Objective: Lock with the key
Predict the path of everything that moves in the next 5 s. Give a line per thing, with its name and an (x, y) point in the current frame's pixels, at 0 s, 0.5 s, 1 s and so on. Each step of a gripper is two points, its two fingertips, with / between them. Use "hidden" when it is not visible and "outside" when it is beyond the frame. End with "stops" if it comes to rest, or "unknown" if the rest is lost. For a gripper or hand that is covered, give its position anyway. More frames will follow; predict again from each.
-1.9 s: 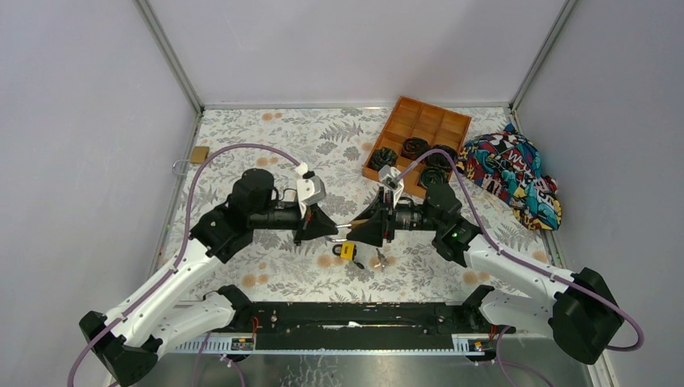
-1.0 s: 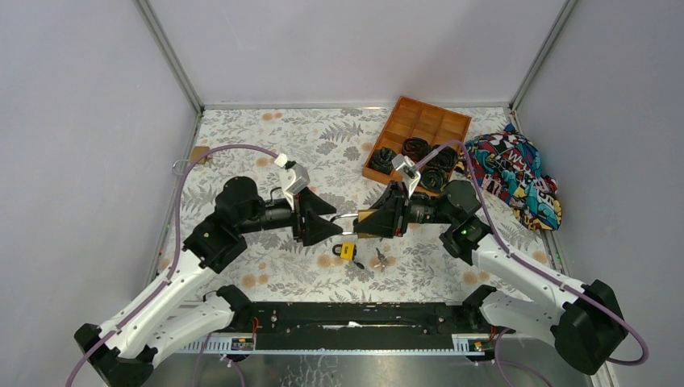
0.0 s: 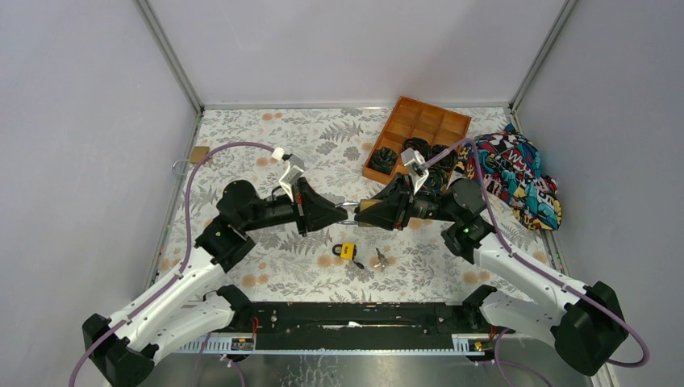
brass padlock: (360, 213) (361, 204) (366, 201) (367, 204) (344, 224) (339, 231) (339, 232) (340, 232) (340, 226) (333, 205) (312, 224)
silver keys on ring: hidden hidden hidden hidden (360, 236) (362, 239) (363, 239) (363, 239) (363, 240) (363, 245) (333, 237)
robot's left gripper: (351, 216)/(351, 216) (354, 202)/(354, 203) (363, 199)/(364, 200) (360, 196)/(362, 198) (345, 221)/(346, 223) (347, 225)/(347, 228) (347, 225)/(348, 227) (349, 223)/(350, 226) (348, 216)/(349, 218) (333, 190)/(334, 191) (300, 232)/(302, 231)
robot's right gripper: (353, 216)/(353, 211) (351, 206)/(351, 201) (356, 202)/(357, 198) (359, 207)/(362, 198) (376, 243)/(383, 214) (350, 246)/(353, 224) (345, 248)/(346, 229) (348, 245)/(349, 235) (350, 240)/(350, 240) (368, 244)/(368, 244) (348, 230)/(348, 230)

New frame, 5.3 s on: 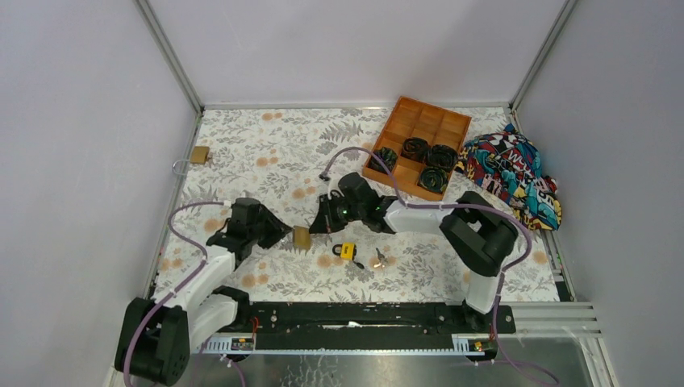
brass padlock: (195, 158) (195, 158) (195, 158) (195, 158) (195, 159) (196, 168) (211, 190) (253, 208) (291, 216) (296, 217) (296, 217)
silver keys on ring: (211, 159) hidden hidden (211, 160) (211, 162) (212, 174) (227, 200) (267, 217) (306, 225) (313, 226) (313, 226)
robot's left gripper: (284, 234)/(291, 227) (245, 208)/(272, 195) (193, 136)/(223, 139) (187, 156)/(213, 157) (188, 155)/(212, 152) (193, 164)/(212, 165) (215, 182)/(231, 186) (261, 200)/(274, 207) (302, 207)/(315, 213) (259, 177)/(281, 184) (225, 194)/(248, 194)
robot's right gripper: (311, 231)/(311, 231) (303, 233)/(307, 232) (307, 231)/(331, 223) (311, 233)/(337, 223) (308, 233)/(334, 222) (310, 235)/(335, 222) (312, 232)/(337, 218) (315, 232)/(341, 218) (330, 238)/(357, 226) (320, 227)/(345, 213) (292, 222)/(314, 207)

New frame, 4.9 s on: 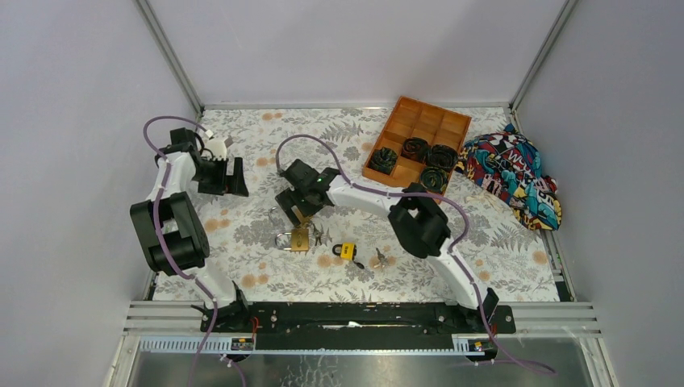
brass padlock: (296, 217) (296, 217) (302, 215) (302, 215) (302, 215) (303, 208) (300, 195) (310, 199) (311, 203) (315, 204) (324, 205)
silver keys on ring: (313, 226) (313, 226) (315, 225) (317, 224) (320, 224) (321, 217) (325, 202) (334, 203) hidden hidden hidden
robot's left gripper: (224, 193)/(247, 193) (228, 194)/(250, 194) (254, 189)/(268, 196) (289, 192)/(291, 214) (293, 211)/(293, 212) (289, 201)/(289, 203) (290, 193)/(290, 195) (295, 197)/(296, 198) (300, 199)/(300, 201) (301, 197)/(301, 199) (302, 188)/(308, 209)
robot's right gripper: (294, 222)/(317, 207) (297, 224)/(314, 209) (303, 219)/(317, 209) (309, 221)/(320, 215) (310, 223)/(321, 219) (320, 220)/(331, 208) (339, 220)/(346, 192) (321, 227)/(324, 197) (311, 221)/(314, 193) (309, 212)/(308, 210) (326, 210)/(326, 205)

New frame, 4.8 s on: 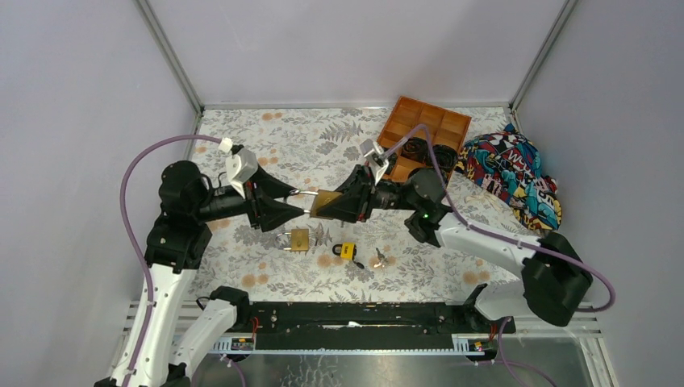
brass padlock: (320, 204) (333, 205) (337, 211) (343, 207) (349, 187) (350, 172) (349, 167) (350, 169) (352, 170) (359, 191) (354, 213)
robot's left gripper: (300, 191)/(305, 210) (309, 199)/(311, 212) (320, 213)/(320, 213) (327, 211)/(327, 211) (344, 189)/(344, 189) (343, 170)/(344, 171) (338, 167)/(338, 168) (340, 168)/(340, 168) (342, 168)/(343, 169) (345, 196)/(345, 197) (338, 213)/(338, 214)
robot's right gripper: (317, 210)/(316, 205) (332, 212)/(332, 206) (334, 219)/(333, 213) (337, 217)/(337, 211) (341, 185)/(342, 180) (337, 167)/(339, 162) (335, 173)/(336, 167) (334, 174)/(335, 169) (334, 174)/(335, 167) (345, 220)/(352, 191) (371, 242)/(377, 214)

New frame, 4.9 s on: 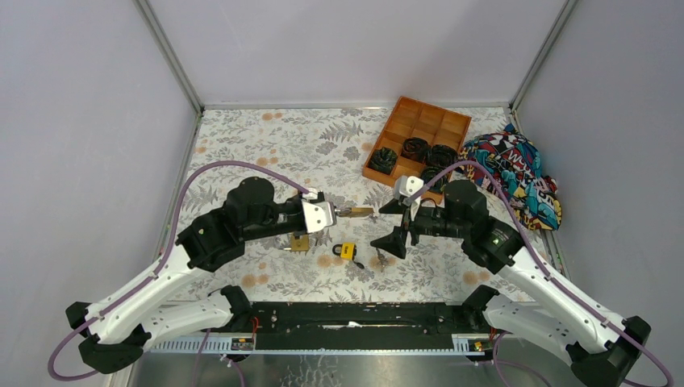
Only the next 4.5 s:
brass padlock: (354, 212) (354, 220) (354, 221) (351, 213) (321, 241) (296, 278) (291, 282) stops
silver keys on ring: (377, 215) (378, 221) (377, 224) (374, 220) (383, 215) (358, 239) (335, 261) (315, 278) (315, 288) (316, 290)
robot's left gripper: (338, 211)/(338, 212) (339, 218)/(339, 219) (340, 218)/(340, 218) (336, 209)/(337, 210) (310, 222)/(310, 223) (289, 279)/(288, 280) (291, 258)/(281, 285) (290, 210)/(302, 243) (252, 185)/(285, 198) (248, 200)/(281, 206)
robot's right gripper: (370, 242)/(378, 211) (367, 228)/(369, 216) (365, 223)/(366, 222) (371, 222)/(371, 222) (390, 218)/(390, 217) (354, 243)/(354, 243) (334, 261)/(334, 261) (312, 274)/(312, 274) (299, 285)/(317, 272) (394, 189)/(423, 187)

